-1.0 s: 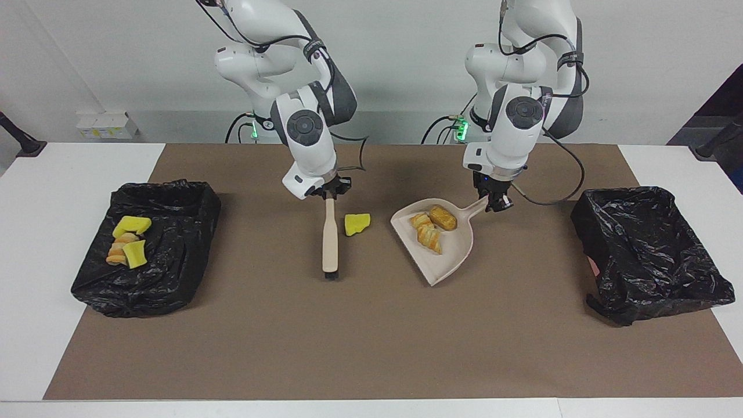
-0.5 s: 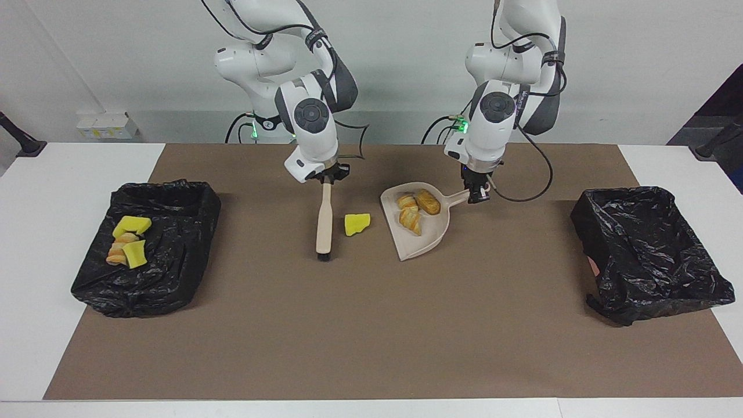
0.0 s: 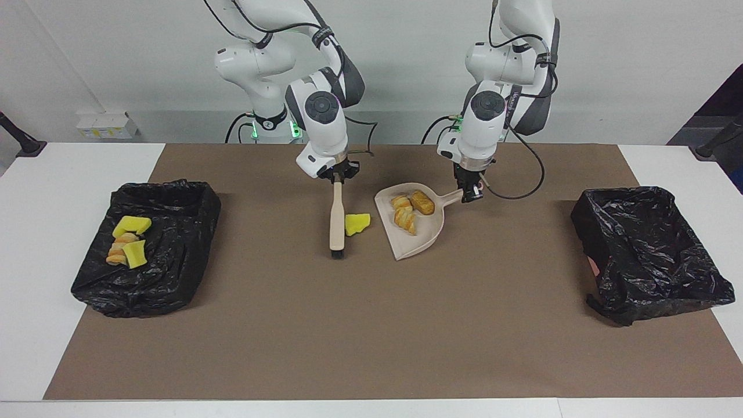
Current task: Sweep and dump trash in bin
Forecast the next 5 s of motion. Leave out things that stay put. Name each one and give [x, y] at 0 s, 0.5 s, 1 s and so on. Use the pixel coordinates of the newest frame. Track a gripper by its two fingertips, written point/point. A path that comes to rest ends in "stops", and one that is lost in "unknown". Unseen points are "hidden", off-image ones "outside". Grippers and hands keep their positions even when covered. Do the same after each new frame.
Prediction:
beige hand brush: [337, 216] [363, 209] [361, 208] [359, 204] [385, 183] [394, 178] stops
beige dustpan: [412, 217] [415, 220] [424, 228] [442, 236] [507, 236] [621, 238] [668, 235] [691, 228] [695, 221] [701, 224] [674, 251]
yellow sponge piece: [356, 223] [380, 218] [396, 222] [409, 230] [474, 238] [592, 251] [637, 251] [649, 249] [632, 249] [628, 250] hidden
brown oval bread roll: [423, 202] [423, 204] [430, 209] [444, 215] [498, 212] [596, 217] [648, 213] [668, 209] [648, 216] [650, 227] hidden
small croissant: [402, 203] [403, 206] [410, 214] [426, 223] [483, 225] [590, 234] [634, 232] [649, 228] [634, 230] [629, 233] hidden
long striped croissant: [405, 219] [411, 223] [422, 232] [443, 241] [514, 240] [629, 245] [676, 241] [688, 239] [666, 255] [661, 267] hidden
robot's left gripper: [461, 194]/[465, 202] [456, 193]/[461, 201] [471, 198]/[477, 205] [477, 198]/[484, 205] [530, 182]/[540, 188] [612, 180]/[624, 183] [696, 172]/[711, 174] [723, 165]/[738, 169] outside outside [717, 185]/[734, 191]
robot's right gripper: [334, 182]/[342, 182] [366, 174]/[374, 172] [345, 175]/[353, 173] [348, 170]/[356, 168] [379, 151]/[387, 151] [388, 150]/[396, 150] [380, 152]/[407, 152] [344, 166]/[377, 165] [288, 191]/[323, 186] [225, 204]/[261, 200] [187, 188]/[226, 184]

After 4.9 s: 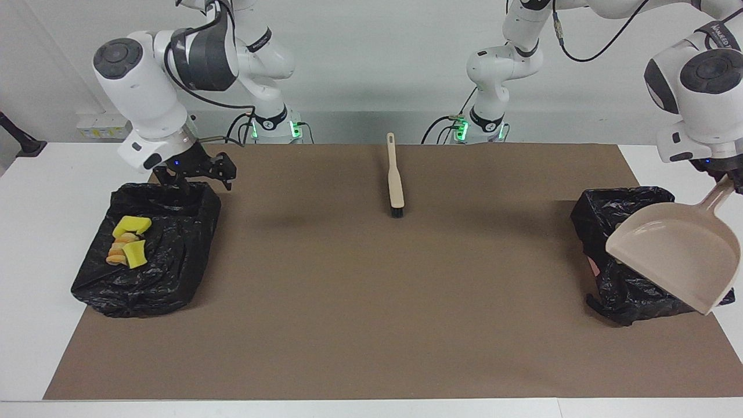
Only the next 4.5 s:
beige dustpan: [680, 248] [613, 275] [522, 280] [429, 286] [397, 283] [386, 281] stops
robot's left gripper: [725, 180]/[742, 186] [620, 207]/[636, 210] [502, 215]/[516, 216] [415, 226]/[426, 227] [390, 228]/[401, 229] [381, 229]/[392, 231] [379, 231]/[404, 231] [443, 224]/[476, 223] [531, 195]/[566, 196] [558, 157]/[597, 158]
robot's right gripper: [190, 193]/[229, 189] [145, 149]/[188, 150] [155, 146]/[198, 146] stops

